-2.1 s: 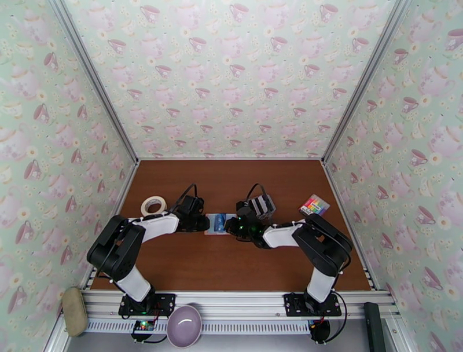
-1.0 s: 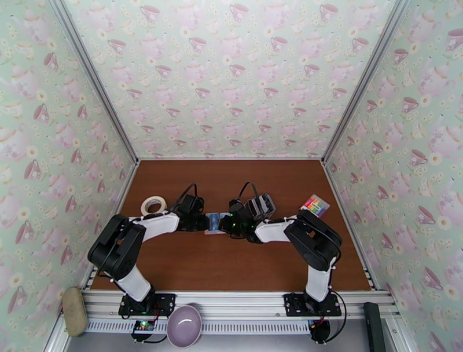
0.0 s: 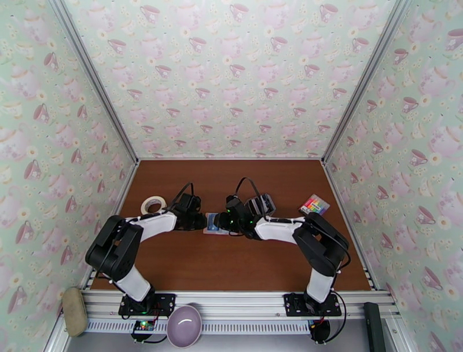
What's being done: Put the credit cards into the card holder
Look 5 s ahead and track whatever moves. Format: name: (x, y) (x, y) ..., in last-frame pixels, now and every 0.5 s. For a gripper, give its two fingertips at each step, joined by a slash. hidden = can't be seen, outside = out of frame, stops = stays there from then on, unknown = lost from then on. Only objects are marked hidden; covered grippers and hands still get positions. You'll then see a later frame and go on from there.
right gripper: (213, 223)/(215, 217) (225, 218)/(226, 212) (226, 219)/(227, 214) (227, 222)/(228, 216) (228, 224)/(228, 219) (230, 225)/(231, 219) (233, 225)/(234, 219) (236, 224)/(237, 218) (235, 223)/(236, 217) (229, 220)/(229, 215) (214, 216)/(215, 211)

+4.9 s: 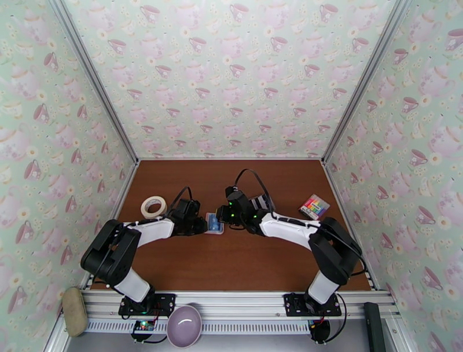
right gripper: (216, 216)/(216, 211) (207, 217)/(208, 211) (202, 217)/(203, 211) (197, 217)/(198, 211) (195, 216)/(196, 210) (197, 216)/(198, 211) (199, 215)/(200, 209) (200, 214)/(201, 209) (202, 214)/(203, 208) (213, 215)/(215, 209) (220, 224)/(221, 219)

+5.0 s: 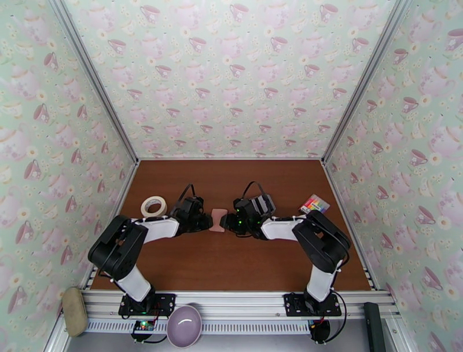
pink card holder: (218, 220) (219, 220) (218, 218) (220, 217) (221, 205) (219, 219) (219, 226) (219, 229) stops
left gripper: (213, 225)/(212, 219) (213, 224)/(213, 219) (214, 224)/(213, 218) (215, 224)/(214, 218) (204, 220)/(203, 214) (200, 229)/(199, 223) (196, 232)/(195, 226) (195, 232)/(193, 227) (200, 230)/(198, 224) (212, 230)/(211, 224) (215, 228)/(214, 222)
right gripper: (220, 224)/(221, 219) (218, 223)/(219, 218) (217, 220)/(218, 215) (218, 219)/(220, 214) (218, 215)/(218, 208) (214, 229)/(215, 222) (210, 238)/(217, 234) (207, 244)/(219, 242) (209, 242)/(221, 240) (226, 230)/(231, 230) (229, 226)/(232, 225)

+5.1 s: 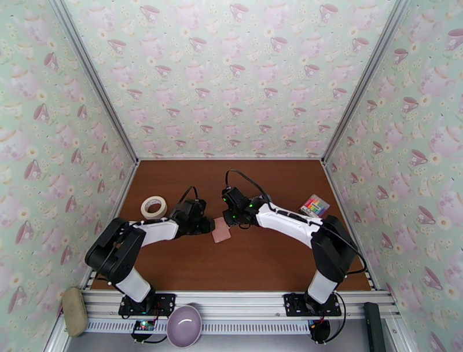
right gripper: (229, 226)/(232, 225) (230, 228)/(234, 227) (230, 228)/(233, 227) (229, 229)/(233, 227) (228, 229)/(231, 227) (225, 229)/(227, 227) (222, 229)/(225, 227) (221, 229)/(223, 226) (220, 229)/(222, 225) (219, 228)/(221, 225) (217, 227)/(218, 222)

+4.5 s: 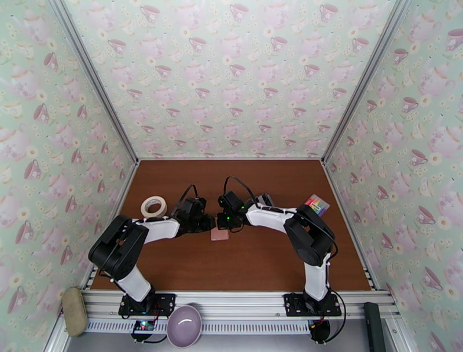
left gripper: (216, 225)/(215, 219) (215, 226)/(214, 220) (214, 225)/(213, 219) (214, 219)/(213, 213) (208, 223)/(207, 217) (203, 222)/(202, 216) (194, 216)/(192, 210) (183, 209)/(178, 204) (178, 205)/(170, 203) (173, 201)/(161, 201) (173, 200)/(158, 201)
right gripper: (219, 228)/(221, 225) (217, 227)/(217, 222) (216, 226)/(216, 221) (220, 228)/(220, 223) (218, 228)/(218, 222) (217, 222)/(217, 216) (236, 213)/(238, 206) (270, 209)/(275, 202) (276, 205)/(285, 201) (282, 201)/(295, 200) (285, 198)/(300, 200)

